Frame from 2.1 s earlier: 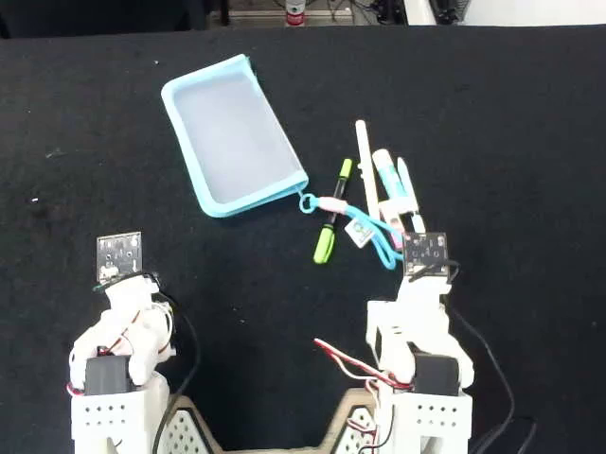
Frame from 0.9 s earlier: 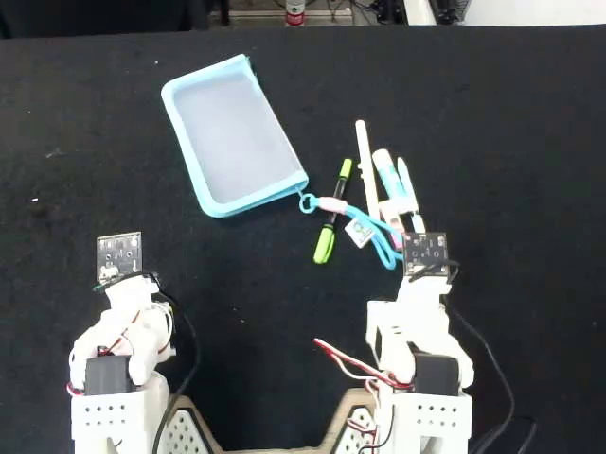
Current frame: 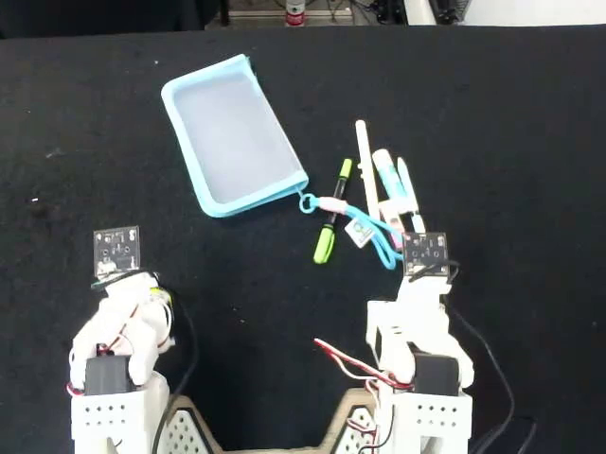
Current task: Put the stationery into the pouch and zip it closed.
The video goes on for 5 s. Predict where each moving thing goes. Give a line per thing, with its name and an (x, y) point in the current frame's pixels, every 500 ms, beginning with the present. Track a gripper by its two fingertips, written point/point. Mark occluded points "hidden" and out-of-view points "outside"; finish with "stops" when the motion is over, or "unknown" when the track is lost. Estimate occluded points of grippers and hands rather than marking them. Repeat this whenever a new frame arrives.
left gripper: (131, 298)/(156, 294) (130, 269)/(151, 262) (118, 246)/(152, 241) (123, 249)/(165, 244) (130, 259)/(173, 255) (135, 265)/(178, 262) stops
right gripper: (407, 305)/(417, 305) (407, 305)/(417, 305) (407, 305)/(417, 305) (407, 305)/(417, 305) (407, 305)/(417, 305) (407, 305)/(417, 305) (407, 305)/(417, 305) (407, 305)/(417, 305) (405, 303)/(415, 303) (393, 277)/(403, 276) (368, 219)/(380, 215)

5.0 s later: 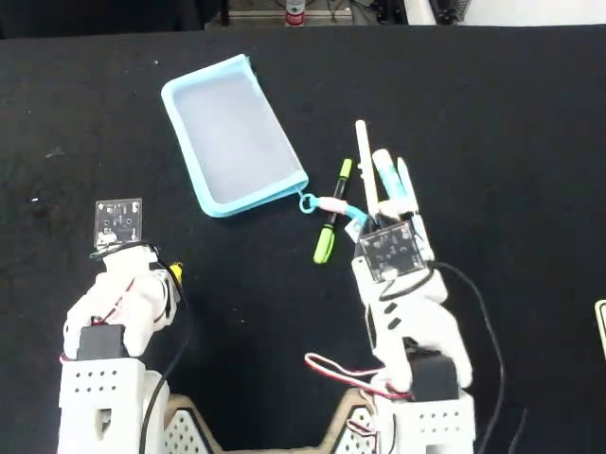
light blue mesh zipper pouch: (235, 137) (235, 137) (235, 137) (235, 137) (235, 137) (235, 137) (247, 147) (260, 181) (262, 189) stops
right gripper: (368, 219)/(380, 215) (357, 214)/(374, 206) (346, 209)/(369, 198) (335, 204)/(364, 189) (333, 208)/(352, 195) (331, 211)/(341, 201) (338, 220)/(346, 210) (332, 285)/(340, 275) (327, 298)/(339, 286) (323, 293)/(340, 279) (319, 289)/(341, 272)

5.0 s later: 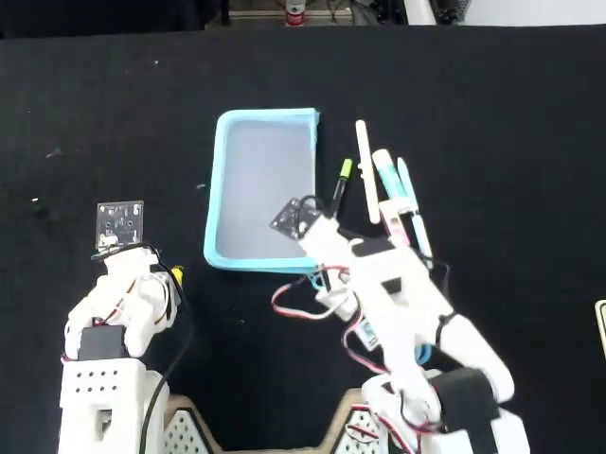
light blue mesh zipper pouch: (262, 190) (262, 186) (261, 180) (260, 175) (241, 168) (228, 175) (232, 186) (230, 192) (221, 192) (212, 202) (211, 207)
left gripper: (136, 270)/(181, 268) (123, 233)/(167, 229) (141, 212)/(183, 211) (185, 216)/(225, 223) (187, 241)/(225, 249) (185, 241)/(225, 247) (160, 238)/(203, 240) (153, 239)/(197, 241) (172, 246)/(214, 255) (187, 243)/(224, 255) (146, 236)/(187, 236)
right gripper: (319, 289)/(341, 272) (317, 269)/(328, 259) (309, 243)/(317, 234) (299, 219)/(307, 210) (249, 208)/(257, 199) (230, 212)/(238, 201) (227, 231)/(235, 221) (221, 233)/(230, 222) (211, 209)/(221, 195) (214, 212)/(223, 196) (229, 252)/(237, 240)

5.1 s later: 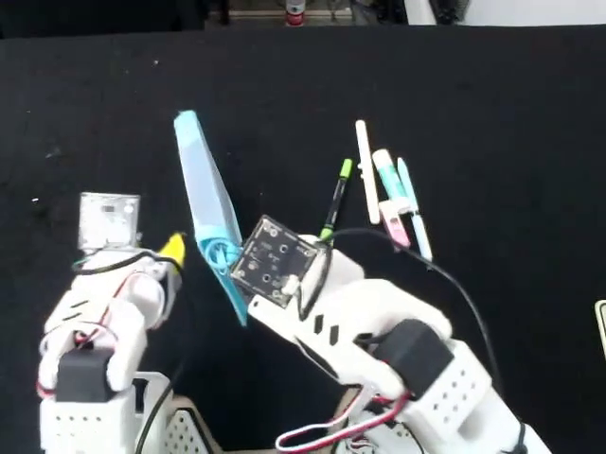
light blue mesh zipper pouch: (211, 208) (208, 202) (207, 199) (206, 198) (204, 193) (200, 194) (204, 201) stops
left gripper: (138, 235)/(180, 233) (128, 225)/(176, 232) (153, 223)/(196, 239) (175, 229)/(212, 247) (194, 232)/(225, 245) (188, 231)/(207, 236) (181, 237)/(195, 240) (176, 250)/(199, 257) (177, 263)/(214, 276) (186, 260)/(221, 270) (189, 257)/(223, 266)

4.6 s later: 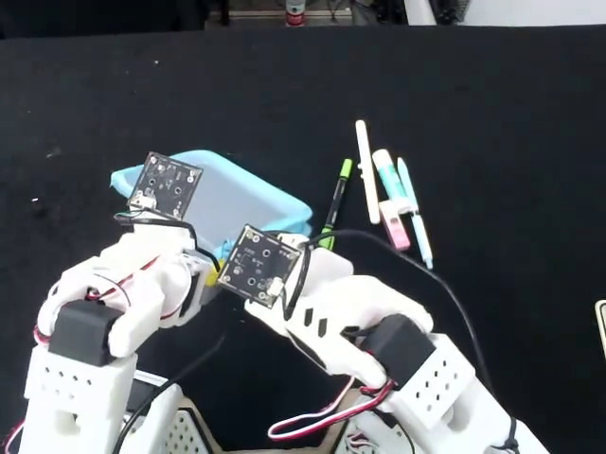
light blue mesh zipper pouch: (209, 204) (208, 202) (199, 192) (214, 204) (229, 217) (206, 214) (206, 208) (207, 210) (209, 214) (213, 216) (218, 219)
left gripper: (187, 257)/(223, 266) (189, 257)/(223, 266) (195, 250)/(208, 255) (181, 239)/(192, 243) (167, 228)/(175, 230) (137, 215)/(146, 217) (144, 200)/(152, 202) (144, 200)/(152, 201) (144, 206)/(153, 208) (149, 208)/(158, 210) (153, 207)/(162, 209)
right gripper: (227, 256)/(235, 246) (227, 256)/(235, 246) (223, 263)/(230, 252) (248, 261)/(257, 247) (273, 259)/(283, 242) (271, 236)/(280, 223) (275, 230)/(283, 219) (282, 232)/(291, 219) (302, 225)/(312, 210) (308, 231)/(328, 203) (311, 241)/(346, 200)

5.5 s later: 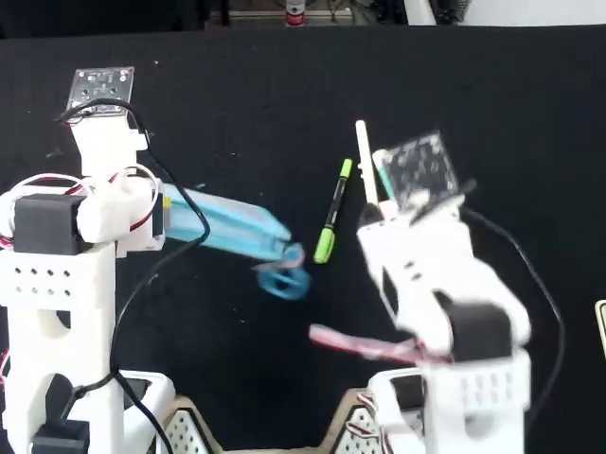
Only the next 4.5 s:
pink and white eraser: (395, 225) hidden (395, 225) (397, 225) (397, 242) (396, 263) (395, 283) (388, 276) (380, 263) (371, 249)
left gripper: (157, 201)/(166, 203) (155, 203)/(163, 205) (153, 212)/(161, 214) (153, 217)/(162, 219) stops
right gripper: (362, 219)/(401, 199) (383, 219)/(416, 211) (383, 219)/(413, 212) (383, 221)/(408, 214) (383, 238)/(405, 231) (383, 258)/(403, 251) (383, 279)/(401, 271) (376, 273)/(394, 264) (369, 260)/(387, 251) (361, 247)/(379, 237)

